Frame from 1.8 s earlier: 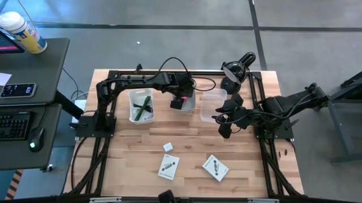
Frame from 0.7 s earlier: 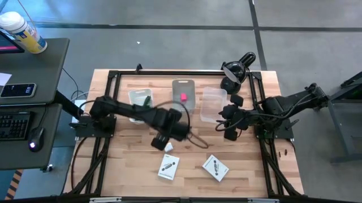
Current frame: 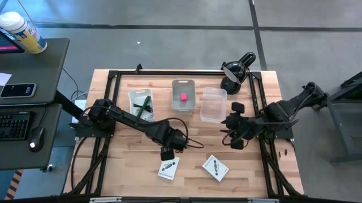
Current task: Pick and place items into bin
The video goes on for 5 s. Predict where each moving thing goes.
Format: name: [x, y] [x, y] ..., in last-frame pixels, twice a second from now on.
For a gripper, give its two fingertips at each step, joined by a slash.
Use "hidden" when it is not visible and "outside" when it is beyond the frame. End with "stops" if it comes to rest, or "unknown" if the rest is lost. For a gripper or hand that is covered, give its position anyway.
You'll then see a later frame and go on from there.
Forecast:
robot's left gripper: [167, 138]/[168, 146] [168, 143]/[169, 151] [169, 145]/[171, 153] [169, 145]/[169, 153] [170, 144]/[170, 149] [170, 142]/[170, 151] [170, 143]/[171, 150] [170, 143]/[171, 150] [171, 143]/[171, 150] [178, 134]/[178, 141] [184, 102]/[184, 109]

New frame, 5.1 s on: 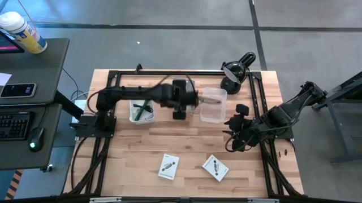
robot's left gripper: [184, 95]/[184, 102] [187, 77]/[187, 84] [189, 83]/[188, 89] [188, 87]/[186, 93] [187, 86]/[186, 93] [186, 89]/[184, 96] [188, 105]/[184, 113] [192, 131]/[188, 139] [176, 146]/[172, 154] [155, 154]/[153, 162] [155, 167]/[155, 177]
robot's right gripper: [223, 131]/[224, 124] [223, 129]/[224, 123] [222, 123]/[224, 117] [222, 122]/[224, 117] [222, 122]/[224, 117] [223, 122]/[225, 117] [228, 127]/[230, 121] [231, 141]/[232, 135] [220, 153]/[220, 146] [196, 165]/[198, 160] [188, 168]/[190, 163]

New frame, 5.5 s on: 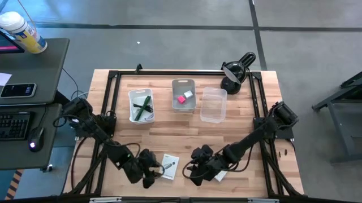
robot's left gripper: [160, 168]/[161, 175] [158, 166]/[160, 172] [157, 167]/[159, 172] [158, 166]/[160, 171] stops
robot's right gripper: [188, 168]/[190, 164] [182, 177]/[184, 173] [179, 172]/[182, 169] [176, 170]/[180, 167] [177, 170]/[180, 167] [177, 169]/[180, 167] [176, 170]/[179, 167] [178, 173]/[181, 170] [182, 174]/[185, 172] [177, 171]/[180, 168] [176, 170]/[179, 168]

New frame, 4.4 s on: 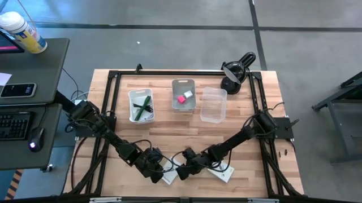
flat white product box: [170, 171] [170, 171] [170, 171] [170, 171] [171, 171] [169, 173] [169, 169] [168, 165] stops
robot's left gripper: [161, 168]/[161, 168] [161, 168]/[161, 168] [162, 168]/[162, 168] [162, 168]/[162, 168] [162, 168]/[162, 168] [163, 167]/[163, 167] [165, 164]/[165, 164] [159, 160]/[159, 160] stops

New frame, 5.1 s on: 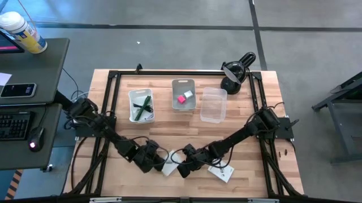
flat white product box: [169, 163] [180, 152] [183, 152] [183, 152] [182, 153] [179, 154] [176, 155] [177, 155] stops
robot's left gripper: [161, 157]/[161, 157] [174, 149]/[174, 149] [168, 153]/[168, 153] [170, 153]/[170, 153] [178, 155]/[178, 155] [177, 157]/[177, 157] [169, 151]/[169, 151] [163, 155]/[163, 155] [167, 158]/[167, 158] [168, 155]/[168, 155] [170, 154]/[170, 154]
robot's right gripper: [180, 167]/[183, 165] [185, 167]/[189, 164] [187, 164]/[191, 161] [191, 158]/[195, 155] [193, 152]/[197, 149] [194, 152]/[198, 149] [194, 153]/[197, 149] [190, 155]/[193, 151] stops

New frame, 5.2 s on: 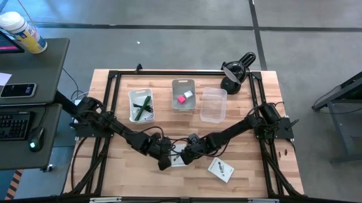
robot's left gripper: [169, 153]/[169, 153] [167, 162]/[167, 162] [168, 166]/[168, 166] [171, 161]/[171, 162] [171, 160]/[171, 163] [169, 159]/[169, 163] [168, 160]/[168, 163] [167, 161]/[167, 164] stops
robot's right gripper: [190, 155]/[192, 153] [189, 157]/[192, 155] [189, 161]/[191, 158] [188, 161]/[190, 158] [187, 161]/[188, 158] [181, 165]/[183, 162] [179, 165]/[181, 162] [177, 163]/[179, 160] [176, 160]/[178, 157] [179, 159]/[181, 157] [188, 154]/[189, 153]

